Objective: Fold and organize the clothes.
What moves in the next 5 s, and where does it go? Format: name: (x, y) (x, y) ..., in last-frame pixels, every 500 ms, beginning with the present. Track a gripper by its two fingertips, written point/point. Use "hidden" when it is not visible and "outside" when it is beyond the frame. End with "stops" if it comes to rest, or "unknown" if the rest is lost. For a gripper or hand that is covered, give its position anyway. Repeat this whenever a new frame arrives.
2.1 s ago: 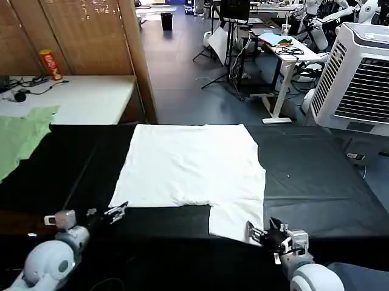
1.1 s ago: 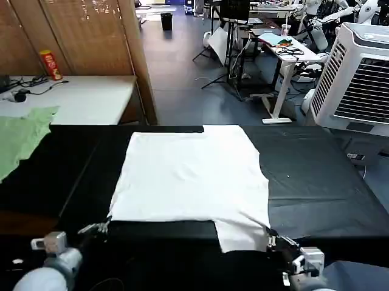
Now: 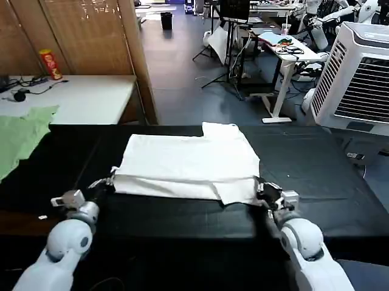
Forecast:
white printed T-shirt: (193, 165) (193, 165) (193, 165) (193, 168) (194, 176) (194, 183) (193, 187) stops
left gripper: (116, 175)/(114, 173) (119, 179)/(110, 178) (121, 182)/(107, 183) (119, 189)/(104, 190) (111, 200)/(103, 200) (105, 211)/(98, 209) (113, 205)/(88, 202) (129, 152)/(107, 149) (134, 148)/(119, 145) (134, 151)/(120, 147) (130, 152)/(125, 149)
right gripper: (255, 178)/(258, 177) (254, 186)/(260, 184) (253, 193)/(263, 191) (256, 202)/(266, 199) (264, 211)/(271, 209) (269, 219)/(276, 217) (260, 209)/(283, 204) (257, 156)/(277, 150) (236, 142)/(246, 137) (230, 146)/(241, 138) (233, 144)/(237, 140)

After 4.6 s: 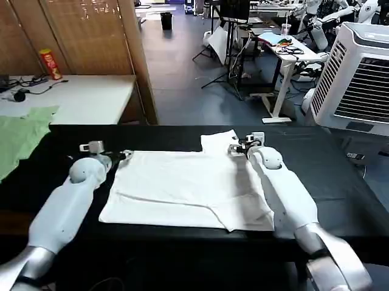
white printed T-shirt: (193, 187) (193, 187) (188, 187) (186, 191) (186, 198) stops
left gripper: (134, 152)/(120, 147) (129, 152)/(126, 150) (118, 153)/(116, 151) (111, 163)/(108, 160) (108, 183)/(106, 180) (108, 194)/(97, 190) (114, 186)/(92, 182) (118, 178)/(106, 175) (116, 179)/(113, 177) (114, 176)/(106, 173) (117, 174)/(99, 174)
right gripper: (229, 147)/(239, 139) (234, 143)/(236, 140) (243, 146)/(245, 144) (252, 160)/(254, 157) (257, 184)/(259, 182) (255, 189)/(265, 186) (252, 175)/(272, 171) (247, 170)/(264, 168) (248, 173)/(257, 170) (251, 174)/(259, 172) (246, 175)/(264, 173)

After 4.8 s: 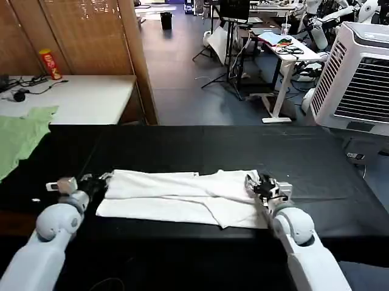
white printed T-shirt: (186, 198) (186, 198) (187, 198) (182, 197) (176, 197) (169, 196) (171, 196) stops
left gripper: (114, 172)/(98, 169) (120, 179)/(100, 181) (123, 190)/(107, 195) (114, 190)/(111, 191) (135, 188)/(132, 189) (156, 187)/(153, 188) (187, 185)/(184, 186) (202, 187)/(193, 188) (176, 175)/(155, 175) (158, 182)/(135, 183) (152, 186)/(127, 187)
right gripper: (247, 174)/(263, 173) (244, 176)/(266, 174) (241, 175)/(264, 173) (243, 175)/(264, 172) (248, 177)/(270, 174) (253, 179)/(276, 177) (253, 181)/(278, 179) (246, 181)/(269, 179) (210, 189)/(229, 178) (195, 187)/(214, 178) (195, 185)/(212, 178)

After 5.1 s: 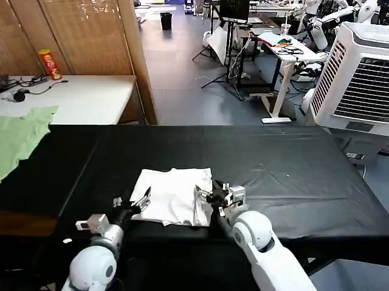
white printed T-shirt: (173, 196) (173, 196) (176, 195) (182, 191) (182, 191) (182, 191) (174, 190) (130, 187) (95, 152) (125, 192) (125, 192)
left gripper: (151, 186)/(126, 187) (151, 187)/(127, 189) (150, 189)/(126, 190) (150, 187)/(125, 189) (150, 187)/(133, 189) (150, 188)/(141, 189) (142, 186)/(139, 188) (100, 176)/(96, 180) (89, 156)/(83, 154) (167, 187)/(151, 179) (165, 189)/(142, 179)
right gripper: (195, 185)/(212, 178) (205, 183)/(209, 182) (207, 171)/(210, 170) (211, 170)/(215, 168) (214, 174)/(224, 169) (217, 178)/(233, 171) (220, 181)/(241, 173) (221, 182)/(244, 179) (220, 186)/(243, 183) (210, 194)/(232, 192) (174, 190)/(195, 189)

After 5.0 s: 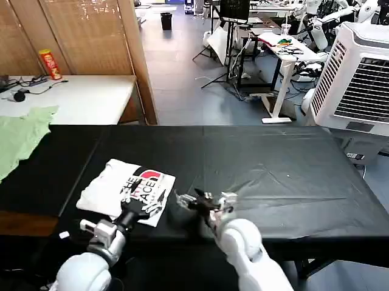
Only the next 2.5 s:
white printed T-shirt: (125, 192) (140, 189) (154, 186) (172, 183) (176, 182) (176, 182)
left gripper: (165, 189)/(142, 179) (158, 188)/(130, 180) (151, 187)/(118, 182) (143, 188)/(109, 184) (137, 193)/(103, 190) (127, 210)/(90, 210)
right gripper: (174, 190)/(195, 189) (184, 185)/(198, 183) (194, 181)/(200, 178) (210, 174)/(221, 167) (223, 188)/(245, 180) (241, 218)/(269, 213)

